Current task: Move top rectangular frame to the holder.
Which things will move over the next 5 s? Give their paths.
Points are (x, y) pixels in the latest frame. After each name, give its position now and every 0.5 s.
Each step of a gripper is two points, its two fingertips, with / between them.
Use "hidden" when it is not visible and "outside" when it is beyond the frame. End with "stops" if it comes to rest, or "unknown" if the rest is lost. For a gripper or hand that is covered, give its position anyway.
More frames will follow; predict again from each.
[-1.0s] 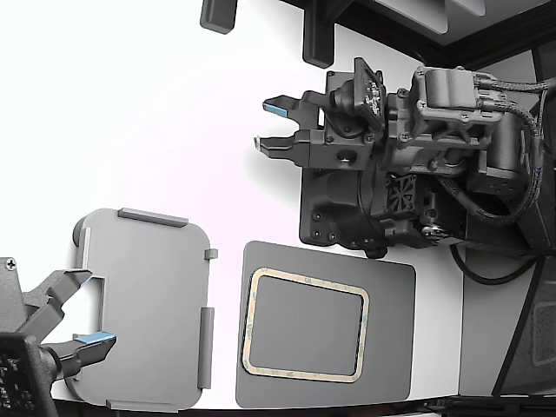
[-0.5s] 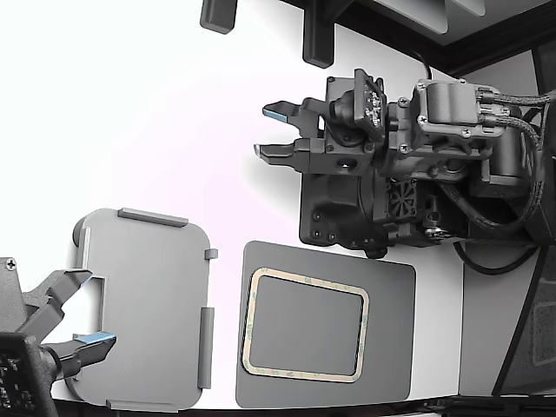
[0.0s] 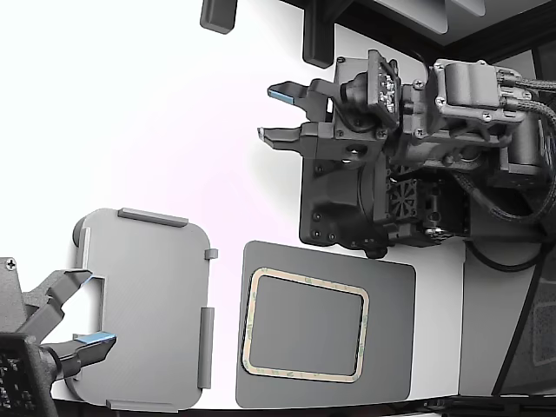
tan rectangular frame: (306, 324) (306, 324) (306, 324) (306, 324) (306, 324) (306, 324) (306, 324) (306, 324) (314, 336) (323, 348) (329, 360)
right gripper: (268, 91)/(258, 132) (283, 232)/(270, 199) (292, 331)/(271, 295) (287, 352)/(262, 328) (276, 351)/(252, 336) (267, 345)/(248, 334) (260, 337)/(248, 330) (254, 329)/(248, 326) (262, 332)/(256, 328) (270, 335)/(265, 331) (275, 334)/(270, 329)

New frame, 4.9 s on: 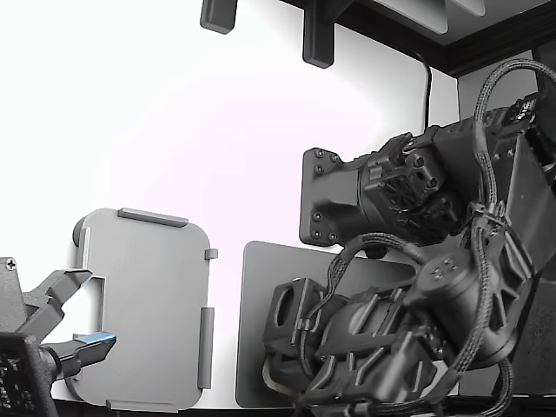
tan rectangular frame: (330, 357) (325, 370) (241, 340) (179, 320) (150, 313) (150, 311) (147, 310) stops
right gripper: (277, 338)/(272, 333) (268, 320)/(262, 314) (206, 269)/(202, 263) (161, 235)/(158, 229) (142, 226)/(140, 220) (140, 225)/(138, 219) (138, 223)/(136, 217) (137, 217)/(135, 222) (130, 199)/(119, 212) (214, 80)/(196, 121) (262, 90)/(250, 128)

